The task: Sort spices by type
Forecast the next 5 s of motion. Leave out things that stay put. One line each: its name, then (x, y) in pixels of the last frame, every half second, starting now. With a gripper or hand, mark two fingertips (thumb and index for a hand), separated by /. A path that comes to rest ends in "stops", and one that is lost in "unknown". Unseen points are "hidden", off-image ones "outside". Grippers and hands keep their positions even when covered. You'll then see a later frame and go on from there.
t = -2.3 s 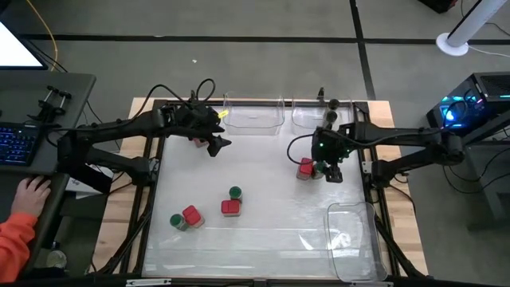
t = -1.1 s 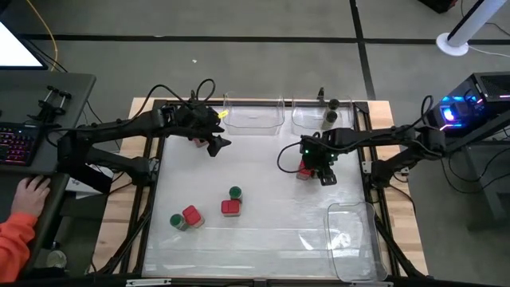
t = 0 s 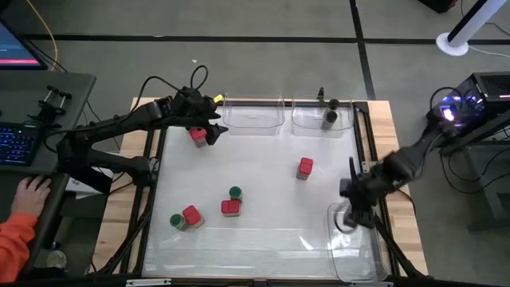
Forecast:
hand on the left: (18, 191)/(29, 178) (18, 191)/(30, 177) (18, 190)/(31, 177) (17, 191)/(31, 177) (10, 205)/(27, 190) (3, 227)/(12, 219) (0, 236)/(6, 231) stops
robot's left gripper: (221, 117)/(228, 128) (221, 117)/(228, 128) (221, 117)/(228, 128) (221, 117)/(228, 128) (220, 118)/(227, 129) (228, 118)/(235, 128) (232, 118)/(239, 128) stops
robot's right gripper: (353, 219)/(354, 209) (356, 220)/(357, 210) (360, 222)/(360, 209) (369, 226)/(370, 208) (335, 167)/(345, 155) (324, 100)/(324, 100) (317, 99)/(317, 99) (316, 102)/(316, 102) (321, 101)/(321, 101) (324, 103)/(324, 103) (328, 103)/(328, 103)

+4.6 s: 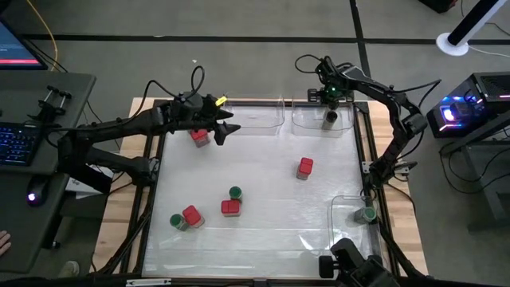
hand on the left: (0, 236)/(6, 231) (0, 239)/(6, 234) (0, 243)/(7, 237) (0, 246)/(7, 239) (0, 246)/(9, 238) (0, 249)/(8, 242) (0, 254)/(6, 246) outside outside outside outside
robot's left gripper: (234, 115)/(240, 126) (233, 115)/(240, 126) (233, 115)/(240, 126) (233, 115)/(240, 126) (233, 115)/(240, 126) (233, 116)/(240, 126) (232, 117)/(239, 128) (232, 117)/(239, 128) (232, 117)/(239, 128) (229, 121)/(236, 132) (219, 140)/(223, 152)
robot's right gripper: (325, 104)/(325, 104) (329, 103)/(329, 103) (334, 103)/(334, 103) (329, 98)/(329, 98) (312, 112)/(312, 112) (325, 116)/(325, 116) (322, 115)/(322, 115) (325, 117)/(325, 117) (334, 114)/(334, 114) (336, 111)/(336, 111) (304, 105)/(304, 105)

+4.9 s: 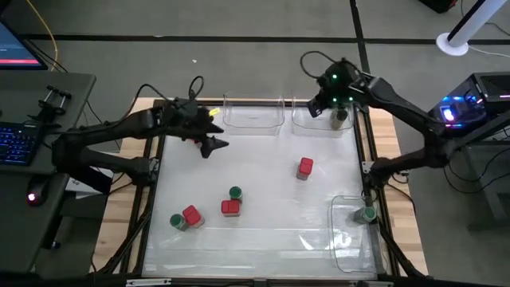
black-lidded jar of red spice: hidden hidden (186, 119) (186, 119) (186, 117) hidden (257, 84) (304, 108) (304, 113) (301, 114) (299, 113)
hand on the left: outside (0, 210)/(8, 200) (11, 197)/(24, 184) (14, 193)/(29, 179) (10, 194)/(24, 179) (0, 219)/(7, 208) (0, 216)/(13, 205) stops
robot's left gripper: (224, 132)/(228, 144) (192, 119)/(204, 125) (176, 108)/(191, 109) (180, 116)/(194, 116) (179, 119)/(189, 118) (190, 102)/(197, 103) (250, 82)/(256, 86) (296, 103)/(300, 108) (295, 111)/(300, 117) stops
robot's right gripper: (309, 103)/(309, 103) (293, 104)/(293, 103) (287, 109)/(291, 106) (286, 109)/(292, 105) (287, 108)/(293, 104) (287, 109)/(293, 105) (307, 93)/(313, 90) (309, 87)/(315, 85) (321, 91)/(329, 90) (312, 104)/(312, 104) (310, 106)/(311, 106)

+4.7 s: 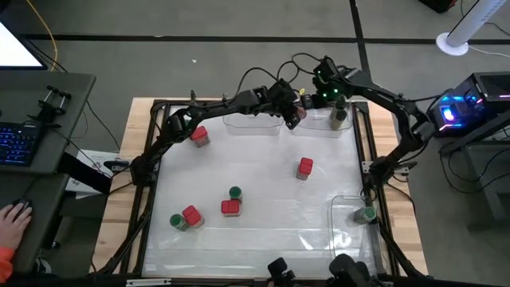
robot's left gripper: (292, 108)/(297, 114) (295, 108)/(300, 115) (295, 108)/(299, 114) (295, 106)/(301, 116) (296, 106)/(302, 116) (290, 100)/(296, 110) (270, 79)/(277, 90) (244, 101)/(252, 111) (231, 107)/(239, 115) stops
robot's right gripper: (311, 108)/(311, 108) (309, 111)/(309, 111) (305, 112)/(305, 112) (304, 114)/(304, 114) (303, 113)/(303, 113) (303, 108)/(303, 108) (306, 93)/(306, 93) (299, 108)/(299, 108) (295, 108)/(295, 108) (297, 114)/(301, 107) (298, 119)/(301, 107)

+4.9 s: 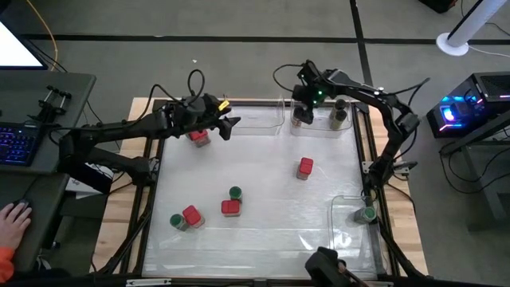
black-lidded jar of red spice: (298, 116) (303, 116) (307, 115) (312, 114) (325, 108) stops
robot's left gripper: (231, 110)/(240, 118) (230, 111)/(239, 120) (230, 112)/(239, 120) (230, 112)/(239, 120) (230, 111)/(239, 120) (230, 112)/(239, 120) (227, 110)/(235, 118) (218, 109)/(227, 117) (217, 115)/(225, 123) stops
robot's right gripper: (298, 117)/(302, 104) (297, 120)/(299, 108) (296, 115)/(298, 107) (313, 111)/(318, 105) (322, 106)/(330, 102) (321, 106)/(333, 101) (326, 97)/(338, 92) (311, 103)/(322, 98) (310, 166)/(323, 160) (298, 161)/(312, 163) (296, 164)/(309, 165)

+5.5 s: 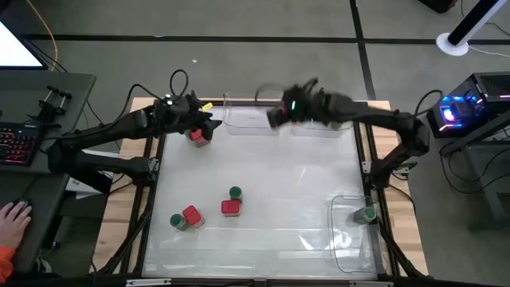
robot's right gripper: (274, 112)/(283, 109) (265, 104)/(274, 101) (267, 105)/(277, 105) (262, 102)/(276, 103) (252, 98)/(265, 96) (254, 108)/(255, 108) (264, 108)/(265, 108) (260, 99)/(260, 99) (263, 103)/(263, 103) (268, 100)/(268, 100) (262, 92)/(262, 92)

